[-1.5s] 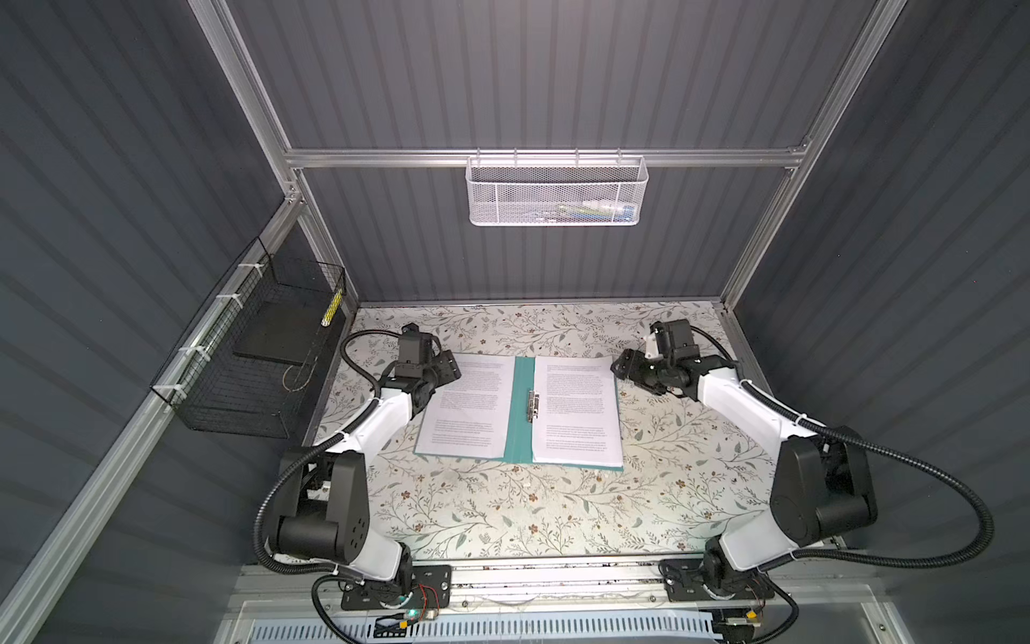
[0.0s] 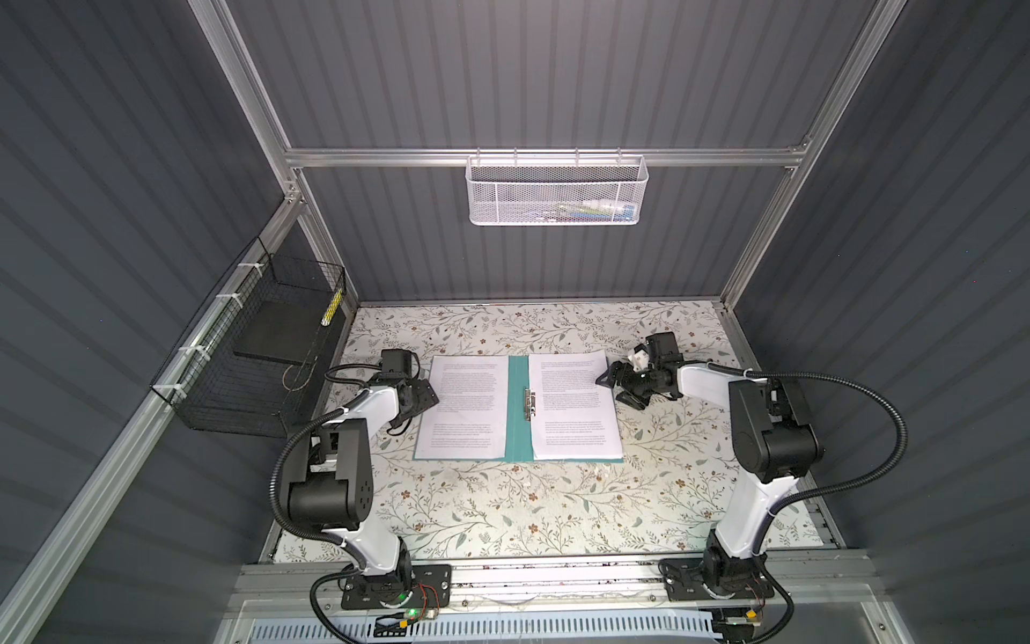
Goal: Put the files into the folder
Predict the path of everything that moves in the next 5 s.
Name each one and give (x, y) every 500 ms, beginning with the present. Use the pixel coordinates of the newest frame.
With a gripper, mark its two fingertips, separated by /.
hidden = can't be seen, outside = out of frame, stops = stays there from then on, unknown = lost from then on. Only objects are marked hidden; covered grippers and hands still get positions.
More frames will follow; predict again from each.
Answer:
teal folder with papers: (520, 407) (522, 406) (523, 406) (524, 405) (532, 399) (544, 391) (542, 388) (542, 384) (552, 381) (565, 383) (565, 386)
robot's left gripper: (404, 414)/(430, 398) (426, 413)/(444, 401) (435, 416)/(451, 404) (414, 446)/(437, 433) (434, 437)/(454, 424) (452, 427)/(464, 415) (467, 416)/(476, 406) (474, 396)/(486, 385) (499, 386)/(518, 378) (533, 393)/(557, 391) (559, 388)/(585, 389)
robot's right gripper: (597, 382)/(616, 398) (601, 380)/(619, 397) (602, 377)/(620, 394) (605, 379)/(624, 395) (606, 374)/(623, 391) (614, 365)/(633, 381) (607, 368)/(625, 383) (606, 369)/(623, 384) (600, 374)/(617, 390) stops

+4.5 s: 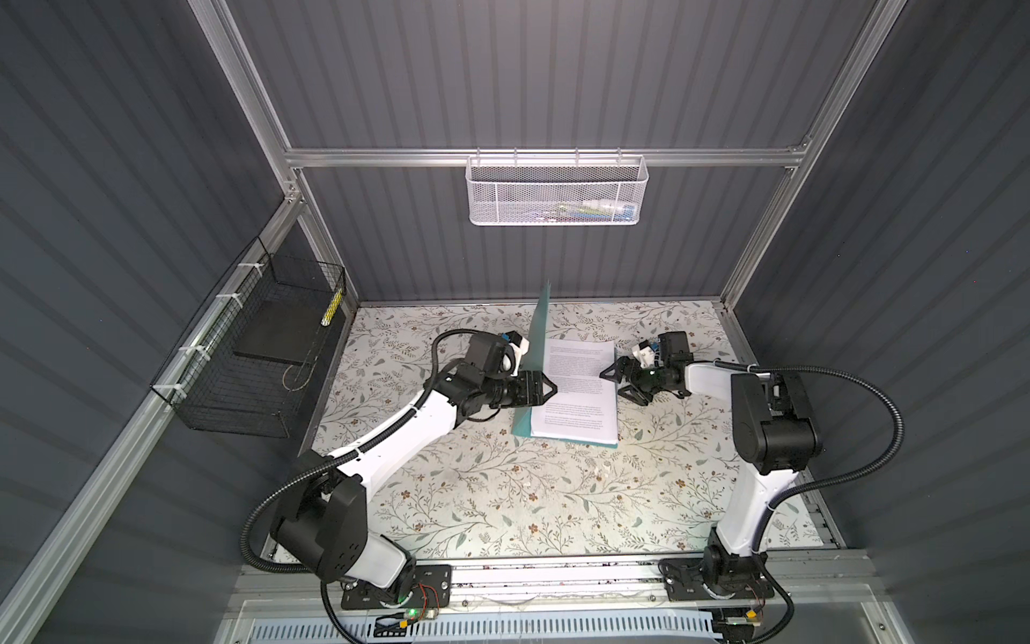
teal folder with papers: (565, 383) (565, 386) (565, 386) (565, 390) (558, 391) (549, 398) stops
robot's left gripper: (533, 393)/(557, 391) (559, 388)/(585, 389) (529, 380)/(555, 381) (496, 383)/(519, 381) (509, 395)/(528, 391) (501, 407)/(520, 403) (486, 394)/(513, 391) (434, 377)/(473, 377) (390, 396)/(429, 391) stops
robot's right gripper: (600, 377)/(617, 393) (601, 379)/(619, 397) (604, 377)/(623, 395) (618, 372)/(637, 392) (591, 357)/(608, 375) (574, 363)/(592, 378) (585, 373)/(605, 390) (613, 353)/(640, 365) (614, 372)/(648, 376) (672, 375)/(713, 384) (679, 388)/(719, 397)

